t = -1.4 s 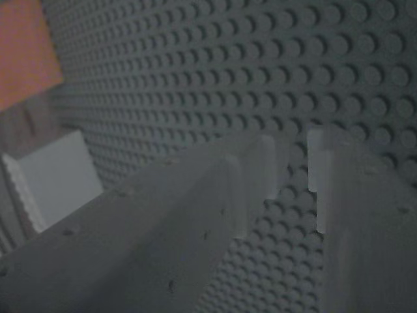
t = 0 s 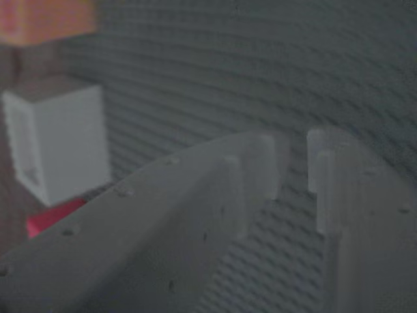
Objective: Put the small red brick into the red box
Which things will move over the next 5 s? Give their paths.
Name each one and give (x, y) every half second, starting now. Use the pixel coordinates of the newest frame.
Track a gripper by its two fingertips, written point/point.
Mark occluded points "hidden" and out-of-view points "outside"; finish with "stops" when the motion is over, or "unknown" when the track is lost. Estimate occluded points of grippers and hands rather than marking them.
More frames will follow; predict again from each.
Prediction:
small red brick: hidden hidden (204, 50) (313, 77) (341, 121) (302, 97) (273, 94) (259, 124) (263, 124) (266, 125) (272, 123)
gripper: (283, 155)/(311, 153) (283, 155)/(311, 153) (283, 155)/(311, 153) (282, 155)/(311, 153) (269, 154)/(311, 153) (224, 150)/(311, 153) (202, 148)/(311, 153) (214, 149)/(311, 153) (225, 150)/(312, 153) (236, 151)/(312, 153) (235, 151)/(312, 153)

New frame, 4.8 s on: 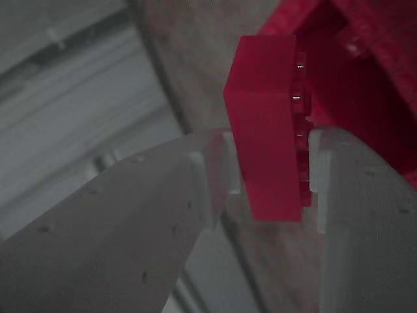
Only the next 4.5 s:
small red brick: (268, 125) (277, 119) (285, 112) (357, 48) (401, 10) hidden hidden hidden hidden hidden
gripper: (242, 151)/(313, 153) (223, 150)/(312, 153) (205, 148)/(311, 153) (216, 149)/(311, 153) (232, 150)/(311, 153) (258, 153)/(311, 153) (279, 155)/(311, 153) (282, 155)/(311, 153) stops

